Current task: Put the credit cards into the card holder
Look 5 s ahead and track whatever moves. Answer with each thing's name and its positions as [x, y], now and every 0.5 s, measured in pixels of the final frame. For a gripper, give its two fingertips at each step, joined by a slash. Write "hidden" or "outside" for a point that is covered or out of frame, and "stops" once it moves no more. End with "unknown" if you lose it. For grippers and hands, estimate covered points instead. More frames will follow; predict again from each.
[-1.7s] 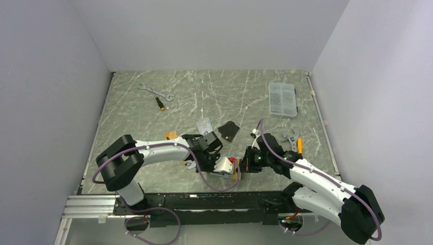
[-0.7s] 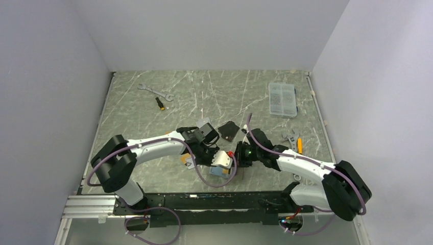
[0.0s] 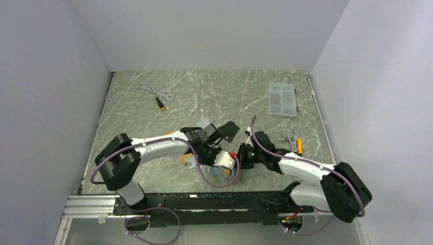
gold credit card with black stripe: [229, 169] [230, 169] [233, 163] [237, 154] [240, 149] [236, 157] [232, 164] [230, 168] [229, 168] stops
robot's left gripper: [211, 166]/[211, 166] [216, 160]/[216, 160] [218, 165]/[218, 165] [225, 174]/[225, 174] [230, 175]/[230, 175] [225, 181]/[225, 181] [218, 164]/[218, 164] [213, 163]/[213, 163] [212, 166]/[212, 166] [210, 170]/[210, 170] [207, 168]/[207, 168]
robot's right gripper: [230, 165]/[230, 165] [230, 164]/[230, 164] [242, 155]/[242, 155] [243, 153]/[243, 153] [241, 151]/[241, 151] [239, 158]/[239, 159] [233, 164]/[233, 164] [232, 165]/[232, 165] stops

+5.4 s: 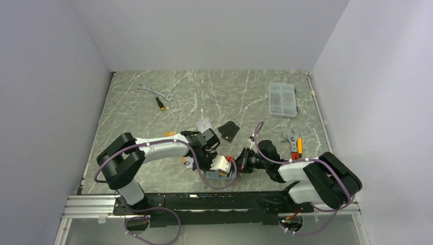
gold credit card with black stripe: [225, 171] [224, 173] [223, 173] [221, 173] [223, 174] [221, 174] [219, 174] [220, 173] [217, 173] stops
robot's right gripper: [227, 167]/[228, 167] [226, 169]/[226, 169] [224, 170]/[225, 170] [223, 171]/[223, 171] [224, 171]/[224, 171] [223, 172]/[223, 172] [220, 171]/[220, 171] [224, 168]/[230, 169] [222, 171]/[224, 171] stops

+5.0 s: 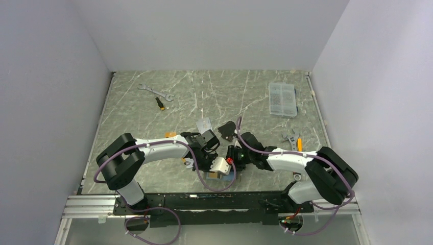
gold credit card with black stripe: [214, 173] [214, 172] [215, 170] [215, 170] [214, 164] [212, 157] [211, 149] [208, 148] [208, 151] hidden hidden
grey card holder with blue sleeves: [221, 173] [221, 172] [222, 170] [222, 169] [221, 163] [219, 156] [219, 147] [216, 147] [216, 150] [223, 161] [228, 168]
robot's left gripper: [206, 172]/[206, 172] [205, 172]/[205, 172] [205, 166]/[205, 166] [202, 167]/[202, 167] [205, 172]/[205, 172] [205, 168]/[205, 168] [193, 122]/[193, 123] [203, 145]/[202, 145] [206, 155]/[206, 155] [211, 166]/[211, 166] [215, 170]/[215, 170]
robot's right gripper: [220, 169]/[224, 169] [215, 168]/[220, 168] [225, 157]/[237, 158] [231, 173]/[245, 175] [229, 169]/[237, 173] [230, 165]/[230, 165] [231, 151]/[231, 151] [226, 147]/[226, 147] [222, 152]/[222, 152] [223, 166]/[224, 166] [225, 172]/[228, 173]

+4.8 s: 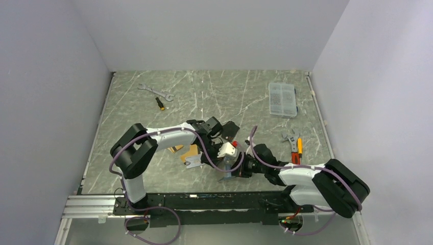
robot's left gripper: [215, 167]/[215, 167] [216, 170]/[216, 170] [216, 170]/[216, 170] [218, 168]/[218, 168] [219, 167]/[219, 167] [224, 167]/[224, 167] [229, 170]/[229, 170] [229, 170]/[229, 170] [229, 170]/[229, 170] [227, 171]/[227, 171] [220, 178]/[220, 178]
robot's right gripper: [226, 172]/[228, 173] [225, 169]/[231, 170] [225, 168]/[232, 169] [230, 167]/[240, 169] [240, 166]/[242, 166] [244, 167]/[244, 167] [244, 165]/[244, 166] [245, 163]/[248, 165] [248, 163]/[249, 164] [245, 161]/[246, 161] [245, 164]/[245, 164]

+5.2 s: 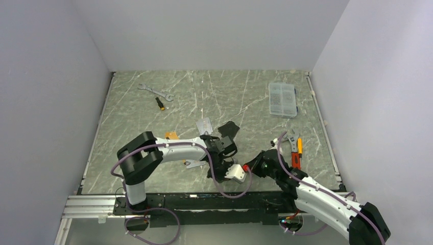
robot's left gripper: [220, 182]/[220, 182] [222, 181]/[222, 181] [214, 178]/[214, 178] [220, 172]/[220, 172] [222, 175]/[222, 175] [223, 179]/[223, 179] [217, 181]/[217, 181] [224, 162]/[221, 168] [226, 173]/[223, 177] stops
robot's right gripper: [245, 165]/[246, 165] [245, 164]/[245, 165] [246, 166]/[246, 166] [246, 166]/[246, 166] [246, 166]/[246, 166] [242, 163]/[242, 164] [240, 163]/[240, 163] [242, 164]/[242, 164] [242, 164]/[242, 164] [236, 163]/[237, 163] [231, 160]/[234, 161]

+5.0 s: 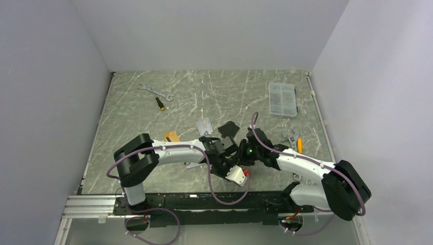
robot's right gripper: [232, 160]/[234, 161] [232, 161]/[233, 161] [232, 159]/[238, 160] [232, 162]/[237, 162] [236, 162]/[238, 162] [239, 162]/[239, 162] [233, 160]/[233, 160] [234, 159]/[240, 160] [235, 164]/[240, 164] [237, 165]/[240, 165] [240, 165]/[240, 165]

